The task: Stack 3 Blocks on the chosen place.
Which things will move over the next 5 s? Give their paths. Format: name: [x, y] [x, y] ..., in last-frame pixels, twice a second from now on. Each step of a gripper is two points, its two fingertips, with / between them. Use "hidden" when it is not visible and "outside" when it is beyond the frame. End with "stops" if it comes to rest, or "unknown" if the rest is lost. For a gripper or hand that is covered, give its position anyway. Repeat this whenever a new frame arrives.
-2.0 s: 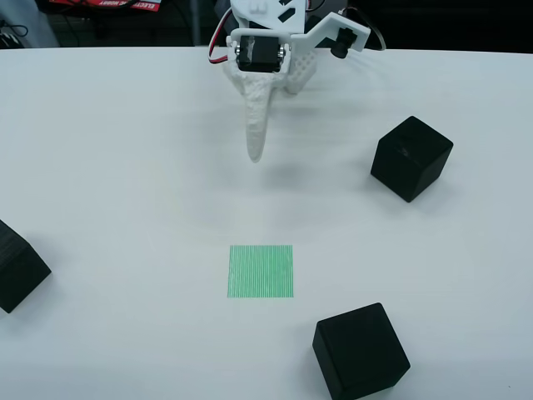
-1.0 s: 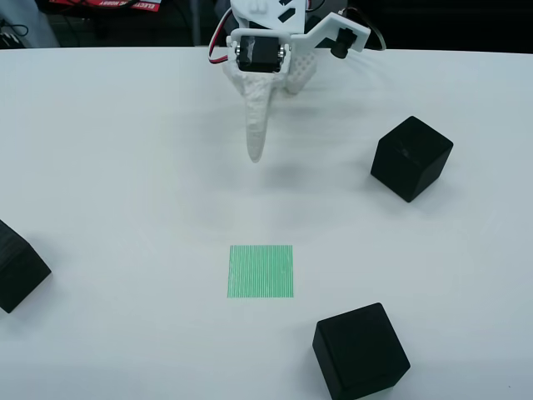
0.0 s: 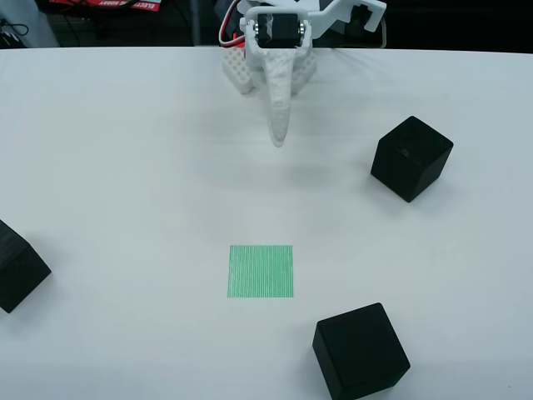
black cube: [361, 352] [361, 352] [361, 352] [361, 352] [361, 352] [360, 350] [361, 348] [358, 328] [330, 274] [275, 233] [239, 231]
white robot gripper: [278, 143]/[278, 146] [274, 158]/[274, 163] [283, 202]/[295, 235] [309, 241]/[336, 307] [324, 274]/[354, 349] [337, 298]/[368, 378] [341, 313]/[369, 391] [341, 297]/[362, 367] [314, 244]/[328, 306] [260, 207]/[265, 263] [227, 207]/[226, 262]

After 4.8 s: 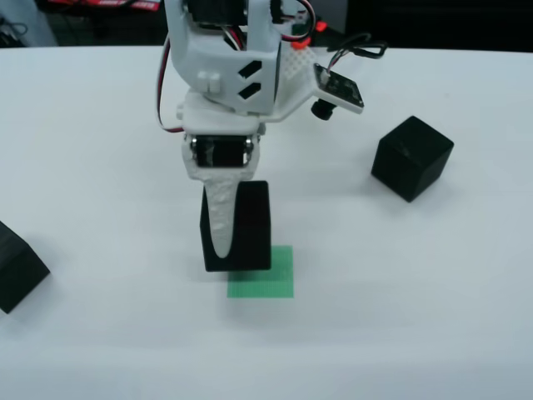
black cube: [236, 226] [244, 238] [253, 250] [259, 256] stops
white robot gripper: [223, 202]/[222, 257] [233, 215]/[232, 269] [242, 227]/[242, 282] [247, 230]/[248, 292] [267, 212]/[286, 269] [328, 139]/[402, 154] [376, 107]/[461, 110] [387, 119]/[463, 134] [397, 126]/[467, 149] [405, 119]/[477, 139] [405, 119]/[479, 139]

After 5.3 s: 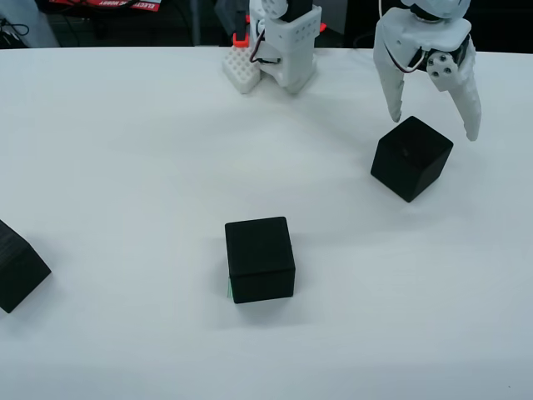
black cube: [411, 158] [411, 158] [411, 158] [409, 157] [405, 156] [401, 155] [402, 156] [401, 156] [402, 156] [397, 159] [369, 161]
white robot gripper: [396, 121]/[472, 140] [383, 120]/[459, 139] [370, 119]/[446, 138] [368, 125]/[444, 145] [368, 132]/[445, 153] [369, 139]/[446, 162] [371, 149]/[445, 173] [374, 151]/[435, 173] [374, 149]/[437, 172] [364, 146]/[430, 176] [332, 138]/[395, 180]

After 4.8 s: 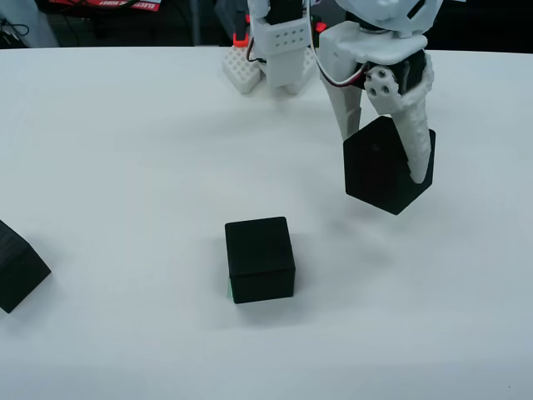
black cube: [389, 164] [340, 157] [295, 173] [250, 188] [249, 205] [245, 212] [251, 215] [255, 217] [255, 219] [253, 222] [252, 223]
white robot gripper: [350, 143]/[419, 182] [305, 129]/[359, 176] [265, 144]/[303, 194] [226, 159]/[247, 212] [226, 177]/[246, 231] [222, 184]/[242, 238] [228, 188]/[250, 242] [231, 191]/[255, 245] [231, 192]/[255, 246] [229, 191]/[254, 251] [189, 168]/[216, 221]

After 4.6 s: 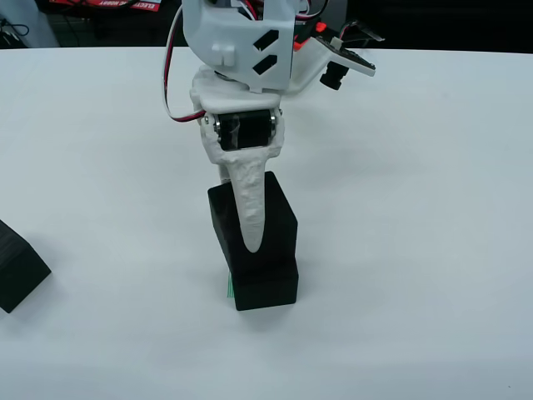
white robot gripper: [228, 191]/[253, 252] [179, 162]/[207, 213] [131, 134]/[161, 175] [87, 128]/[114, 165] [51, 156]/[67, 199] [15, 185]/[19, 232] [0, 204]/[1, 256] [0, 218]/[2, 274] [0, 226]/[4, 280] [0, 233]/[7, 287] [1, 231]/[14, 284]

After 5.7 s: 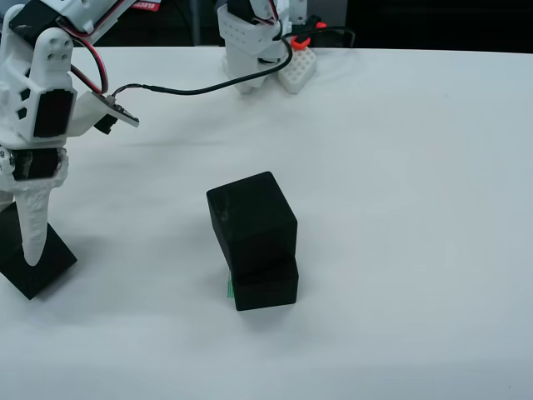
black cube: [30, 250] [54, 217] [118, 179] [207, 164] [226, 167] [226, 173] [226, 179] [226, 186] stops
white robot gripper: [3, 215]/[32, 265] [23, 181]/[65, 229] [82, 142]/[149, 181] [162, 132]/[250, 158] [180, 139]/[270, 163] [181, 148]/[270, 172] [182, 156]/[268, 180] [181, 164]/[273, 184] [186, 152]/[291, 162] [199, 92]/[262, 94] [212, 44]/[227, 41]

